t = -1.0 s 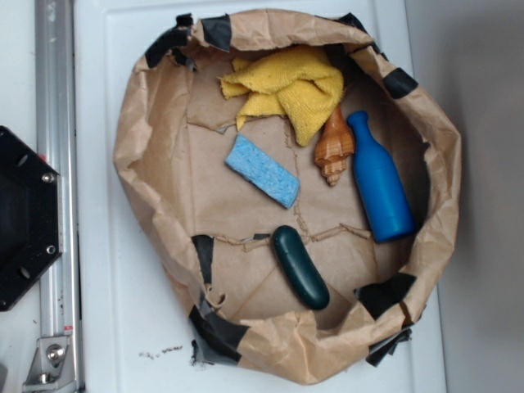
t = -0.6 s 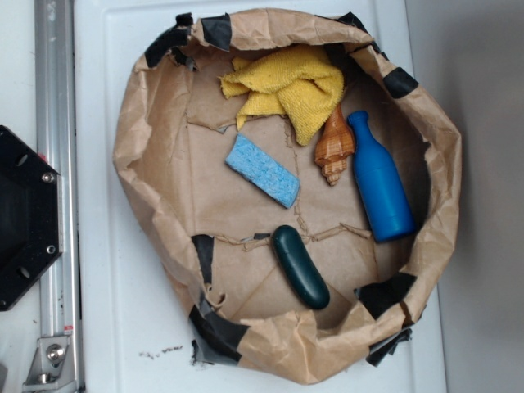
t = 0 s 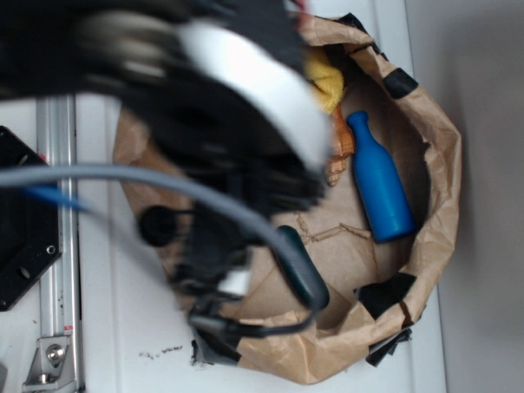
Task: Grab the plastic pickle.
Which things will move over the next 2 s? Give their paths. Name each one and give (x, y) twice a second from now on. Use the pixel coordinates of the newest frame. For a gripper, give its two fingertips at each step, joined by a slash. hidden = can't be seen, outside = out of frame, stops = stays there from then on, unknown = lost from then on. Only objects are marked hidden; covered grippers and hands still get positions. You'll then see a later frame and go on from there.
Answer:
black robot gripper: (205, 254)/(233, 139) (296, 282)/(325, 182) (280, 282)/(312, 210) (268, 280)/(297, 227) (258, 276)/(281, 237)

